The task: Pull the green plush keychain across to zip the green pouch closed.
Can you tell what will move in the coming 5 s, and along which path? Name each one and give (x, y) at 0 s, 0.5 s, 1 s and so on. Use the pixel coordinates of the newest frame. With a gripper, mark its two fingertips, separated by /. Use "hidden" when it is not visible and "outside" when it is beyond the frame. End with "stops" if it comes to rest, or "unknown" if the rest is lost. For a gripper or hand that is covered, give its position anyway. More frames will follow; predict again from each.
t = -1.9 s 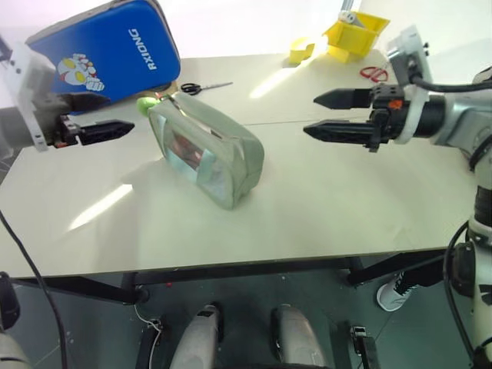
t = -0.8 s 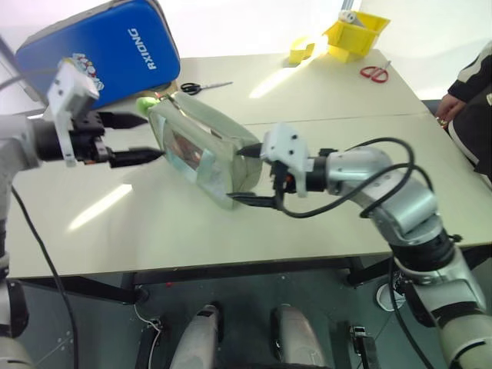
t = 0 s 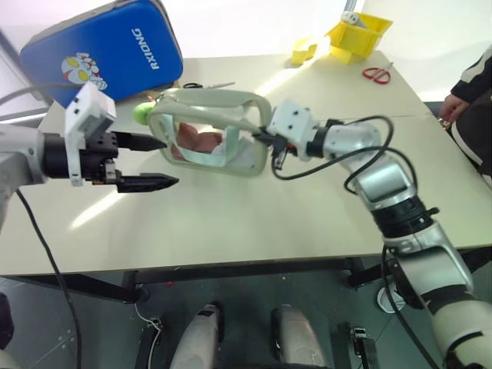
green pouch with clear window: (210, 131) (241, 137) (240, 137) (242, 137) (244, 140) (248, 148) (242, 159) (235, 166) (235, 165) (235, 159) (230, 162)
green plush keychain: (145, 111) (178, 116) (176, 118) (178, 118) (179, 122) (180, 133) (171, 150) (162, 161) (160, 156) (158, 133) (153, 142)
left gripper: (168, 145)/(179, 180) (157, 137)/(172, 168) (152, 137)/(168, 167) (148, 137)/(165, 166) (146, 137)/(163, 167) (142, 138)/(159, 168) (144, 145)/(159, 175) (150, 152)/(164, 183) (166, 163)/(171, 170) (166, 144)/(171, 149) (159, 153)/(164, 158)
right gripper: (258, 128)/(251, 135) (296, 135)/(290, 143) (302, 117)/(294, 151) (278, 114)/(271, 147) (280, 128)/(274, 138) (286, 137)/(280, 147) (282, 144)/(276, 154) (278, 149)/(272, 160) (275, 150)/(270, 161) (282, 144)/(276, 155) (274, 149)/(269, 160)

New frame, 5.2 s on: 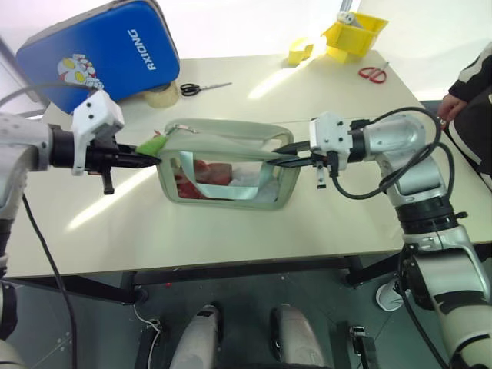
green plush keychain: (151, 146) (149, 142) (147, 140) (154, 135) (191, 120) (194, 136) (192, 130) (193, 131) (195, 126) stops
left gripper: (157, 157)/(161, 161) (152, 150)/(157, 155) (148, 144)/(152, 149) (152, 135)/(157, 142) (189, 121)/(194, 128) (192, 116)/(196, 150) (165, 100)/(175, 143) (155, 148)/(167, 177) (168, 157)/(172, 163) (169, 155)/(173, 160) (171, 158)/(175, 164)
right gripper: (271, 151)/(266, 162) (272, 151)/(267, 162) (273, 151)/(268, 162) (274, 151)/(268, 162) (270, 148)/(264, 159) (269, 148)/(264, 159) (269, 147)/(264, 158) (271, 145)/(265, 157) (269, 141)/(264, 157) (249, 119)/(249, 157) (191, 100)/(193, 135)

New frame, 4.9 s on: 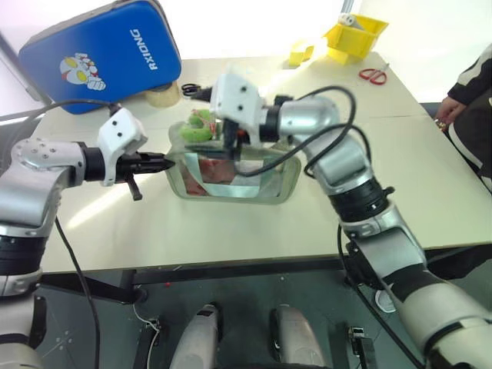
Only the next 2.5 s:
green plush keychain: (198, 127) (196, 122) (260, 98) (331, 129) (316, 159) (305, 177)
right gripper: (190, 95)/(193, 135) (196, 124)/(194, 134) (254, 93)/(251, 101) (331, 126)/(327, 131) (314, 152)/(310, 160) (306, 153)/(298, 168)

